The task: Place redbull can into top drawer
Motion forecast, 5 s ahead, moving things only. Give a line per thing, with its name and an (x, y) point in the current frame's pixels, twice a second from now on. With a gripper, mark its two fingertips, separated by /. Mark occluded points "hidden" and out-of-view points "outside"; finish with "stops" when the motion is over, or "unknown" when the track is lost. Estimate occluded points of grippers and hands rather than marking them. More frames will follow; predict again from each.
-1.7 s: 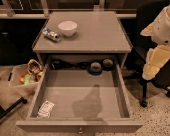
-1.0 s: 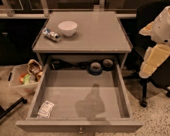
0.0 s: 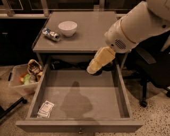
robot gripper: (89, 72)/(105, 35) (90, 72)/(107, 34) (82, 71)/(101, 37) (69, 69)/(90, 41) (57, 67)/(80, 45) (47, 62)/(73, 41) (46, 61)/(72, 41) (44, 58)/(67, 38) (41, 55)/(63, 36) (40, 53)/(61, 35) (40, 52)/(61, 35)

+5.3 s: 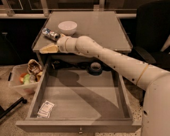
silver and blue redbull can: (52, 35) (51, 35) (49, 34) (49, 34) (48, 34) (47, 34) (45, 34) (45, 34) (45, 34) (46, 34) (48, 33)
robot gripper: (40, 51)/(61, 34) (40, 49)/(60, 33) (39, 49)/(59, 32) (39, 48)/(59, 32) (40, 46)/(56, 33) (41, 43)/(53, 34) (43, 40)/(50, 35) (42, 40)/(49, 35) (43, 40)/(50, 35) (43, 39)/(50, 34) (44, 38)/(52, 34)

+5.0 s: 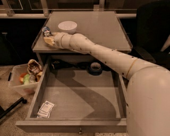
silver and blue redbull can: (48, 33) (51, 32) (55, 29) (62, 29) (69, 31) (71, 34) (70, 36) (69, 41) (69, 52) (67, 69) (64, 80)
robot gripper: (44, 38)/(52, 34) (47, 37)/(55, 32) (52, 35)/(61, 30) (61, 35)/(69, 29) (70, 36)/(76, 30) (74, 39)/(79, 32) (74, 41)/(78, 34) (74, 46)/(77, 38) (76, 58)/(78, 49) (73, 74)/(75, 65) (69, 84)/(71, 76)

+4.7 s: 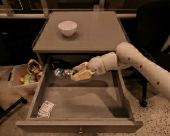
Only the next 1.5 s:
silver and blue redbull can: (66, 74) (63, 83) (61, 87) (60, 89)
robot gripper: (72, 78)/(73, 70) (67, 88)/(69, 79) (65, 93)/(67, 85) (64, 95)/(67, 87)

